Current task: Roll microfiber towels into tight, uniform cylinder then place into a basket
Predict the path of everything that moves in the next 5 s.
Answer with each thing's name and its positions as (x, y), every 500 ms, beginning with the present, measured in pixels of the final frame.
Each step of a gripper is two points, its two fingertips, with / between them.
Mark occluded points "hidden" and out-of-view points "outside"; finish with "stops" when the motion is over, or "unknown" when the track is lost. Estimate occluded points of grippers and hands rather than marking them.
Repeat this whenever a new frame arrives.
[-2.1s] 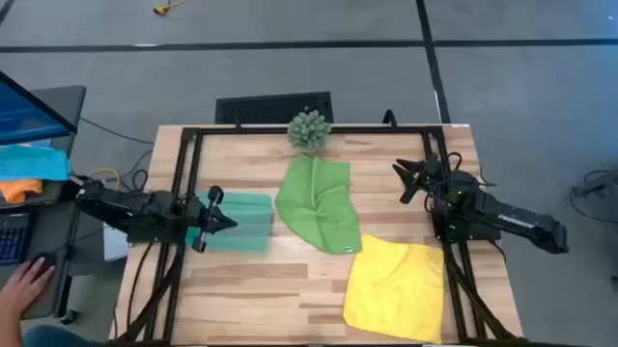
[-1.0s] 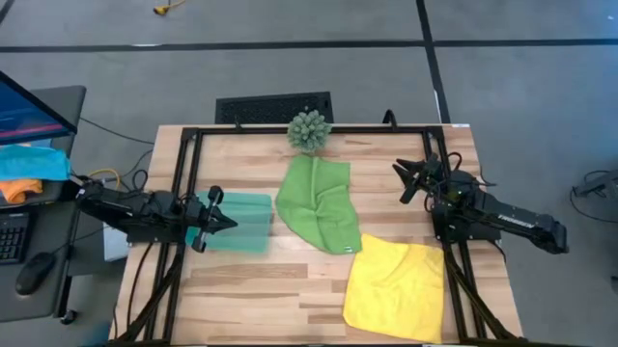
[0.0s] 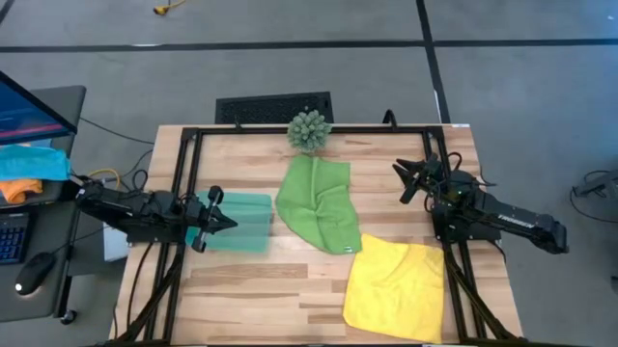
robot's right gripper: (392, 165)/(396, 160) (392, 165)/(396, 160) (392, 165)/(396, 160) (392, 165)/(396, 160) (392, 165)/(396, 160) (392, 165)/(396, 160) (392, 165)/(396, 160) (392, 165)/(396, 160) (392, 165)/(396, 160) (398, 162)/(401, 154) (380, 196)/(380, 182)

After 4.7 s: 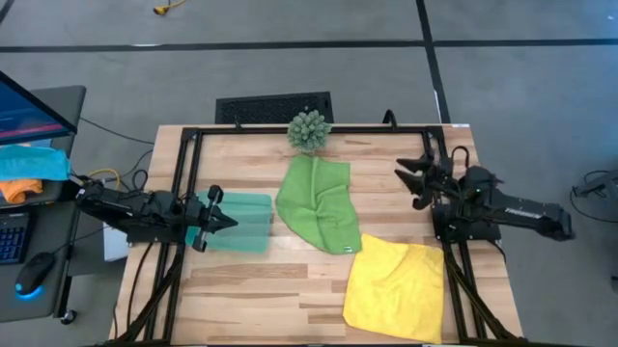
robot's left gripper: (238, 224)/(238, 224) (238, 223)/(238, 223) (238, 223)/(238, 223) (238, 224)/(238, 224) (237, 226)/(237, 226) (237, 226)/(237, 226) (238, 222)/(238, 223) (234, 192)/(235, 203) (242, 184)/(243, 195) (277, 184)/(279, 194) (296, 196)/(296, 207)
robot's right gripper: (393, 173)/(395, 162) (369, 211)/(369, 195) (354, 233)/(353, 219) (347, 254)/(347, 241) (349, 256)/(349, 243) (350, 250)/(351, 241) (347, 246)/(347, 245) stops

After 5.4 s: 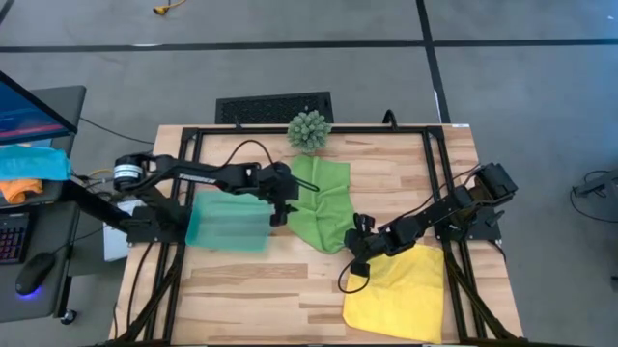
green microfiber towel: (319, 204) (319, 204) (319, 204) (316, 206) (314, 207) (314, 213) (320, 229) (315, 240) (316, 245) (319, 250) (327, 231)
robot's left gripper: (299, 201)/(298, 211) (297, 202)/(296, 212) (295, 207)/(295, 215) (296, 222)/(296, 222) (296, 224)/(296, 225) (294, 234)/(294, 234) (298, 247)/(298, 247) (284, 268)/(284, 268) (281, 281)/(281, 282) (299, 270)/(299, 270) (302, 213)/(302, 213)
robot's right gripper: (346, 247)/(346, 246) (346, 247)/(346, 246) (346, 247)/(346, 247) (346, 248)/(346, 248) (348, 250)/(348, 249) (364, 256)/(364, 256) (374, 268)/(374, 268) (368, 281)/(368, 281) (372, 291)/(372, 290) (379, 277)/(379, 276) (376, 219)/(376, 219)

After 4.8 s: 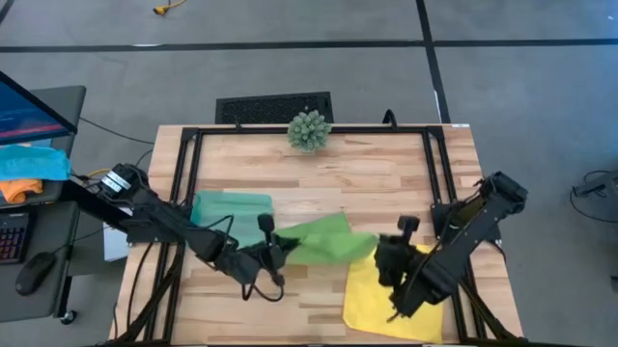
green microfiber towel: (324, 241) (330, 215) (344, 180) (342, 187) (339, 198) (330, 213) (325, 209) (325, 207) stops
robot's left gripper: (302, 237)/(302, 237) (305, 188)/(305, 189) (316, 149)/(316, 149) (315, 151)/(315, 152) (306, 203)/(306, 203) (303, 227)/(303, 227) (292, 212)/(292, 212) (289, 213)/(289, 213) (285, 201)/(286, 202) (288, 202)/(288, 202) (286, 195)/(288, 196)
robot's right gripper: (380, 234)/(380, 234) (375, 199)/(375, 199) (401, 153)/(401, 153) (401, 156)/(401, 156) (392, 210)/(392, 210) (384, 235)/(384, 235) (373, 213)/(373, 213) (369, 191)/(369, 191) (362, 186)/(362, 186) (363, 187)/(363, 187) (365, 181)/(366, 181)

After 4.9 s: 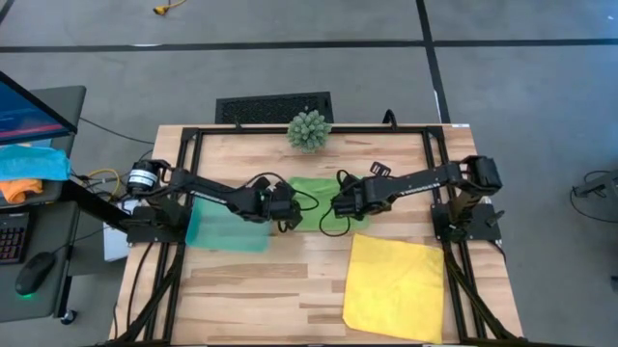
robot's left gripper: (287, 197)/(288, 198) (283, 189)/(288, 194) (288, 199)/(291, 205) (300, 208)/(303, 215) (300, 211)/(302, 217) (286, 224)/(288, 230) (276, 230)/(276, 232) (302, 219)/(302, 219) (306, 214)/(306, 214) (305, 214)/(305, 214) (286, 226)/(286, 226)
robot's right gripper: (365, 183)/(365, 183) (361, 178)/(362, 178) (361, 176)/(365, 171) (373, 175)/(378, 165) (374, 198)/(377, 190) (378, 220)/(381, 214) (364, 234)/(368, 227) (359, 210)/(363, 204) (358, 213)/(361, 207) (360, 217)/(363, 211) (361, 220)/(365, 215)

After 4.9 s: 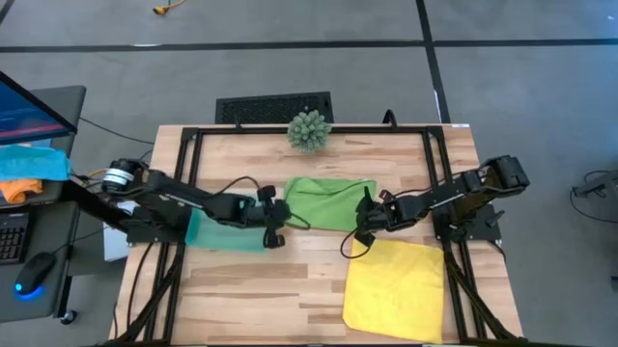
green microfiber towel: (329, 204) (329, 204) (329, 204) (328, 204) (327, 204) (326, 204) (319, 210) (311, 218) (302, 226) (299, 229) (287, 233)
teal plastic basket: (230, 221) (230, 221) (232, 210) (233, 180) (232, 164) stops
robot's left gripper: (290, 218)/(290, 218) (252, 263)/(252, 263) (234, 239)/(234, 239) (237, 206)/(237, 206) (236, 188)/(236, 188) (266, 203)/(266, 203) (288, 221)/(288, 221) (290, 228)/(290, 228) (290, 241)/(290, 241) (290, 241)/(290, 241) (262, 249)/(262, 249)
robot's right gripper: (362, 220)/(365, 215) (361, 220)/(365, 214) (360, 219)/(363, 213) (359, 218)/(362, 212) (359, 218)/(362, 212) (350, 223)/(354, 217) (346, 228)/(350, 224) (313, 260)/(316, 254) (313, 258)/(314, 250) (325, 244)/(327, 236) (325, 234)/(328, 227)

